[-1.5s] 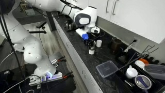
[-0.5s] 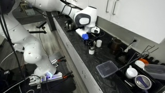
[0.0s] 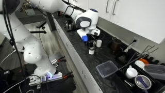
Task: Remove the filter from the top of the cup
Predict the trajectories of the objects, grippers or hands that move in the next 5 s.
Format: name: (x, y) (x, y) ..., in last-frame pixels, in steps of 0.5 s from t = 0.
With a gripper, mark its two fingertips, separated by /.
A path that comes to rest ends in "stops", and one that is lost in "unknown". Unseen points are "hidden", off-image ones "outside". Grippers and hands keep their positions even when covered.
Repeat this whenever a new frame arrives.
gripper: (89, 49)/(85, 44) (91, 48)/(89, 42) (92, 47)/(92, 41) (89, 48)/(90, 41) (89, 49)/(90, 42) (90, 50)/(90, 44) (91, 49)/(92, 42) stops

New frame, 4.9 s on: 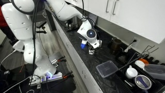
metal cone filter: (92, 48) (92, 48) (92, 48) (92, 48) (92, 48) (92, 47) hidden (98, 39) (99, 40) (100, 42) (101, 43)
gripper: (92, 48)/(93, 42) (91, 49)/(92, 42) (91, 49)/(92, 43) (91, 48)/(92, 44) (91, 47)/(91, 46) (91, 46)/(91, 46) (93, 44)/(93, 44) (95, 43)/(95, 42) (98, 44)/(98, 44) (99, 45)/(99, 45) (100, 47)/(100, 47)

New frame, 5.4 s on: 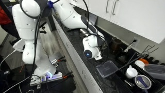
metal cone filter: (103, 45) hidden hidden hidden (99, 46) (100, 45) (102, 46) hidden hidden hidden hidden
gripper: (101, 49)/(101, 48) (100, 51)/(100, 50) (100, 51)/(100, 51) (99, 52)/(99, 52) (98, 51)/(98, 51) (98, 48)/(99, 47) (100, 45)/(101, 45) (101, 48)/(101, 48) (101, 50)/(101, 50) (100, 51)/(100, 51) (100, 52)/(100, 52)

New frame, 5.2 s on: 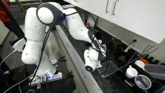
gripper: (100, 53)/(100, 52) (99, 53)/(99, 53) (99, 54)/(99, 54) (99, 56)/(99, 55) (98, 57)/(98, 56) (97, 58)/(98, 58) (97, 58)/(97, 58) (96, 58)/(96, 58) (95, 59)/(95, 58) (93, 61)/(94, 56) (93, 61)/(94, 54)

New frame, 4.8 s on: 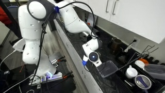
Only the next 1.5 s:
gripper: (93, 62)/(94, 55) (93, 59)/(94, 52) (93, 57)/(92, 49) (90, 53)/(88, 46)

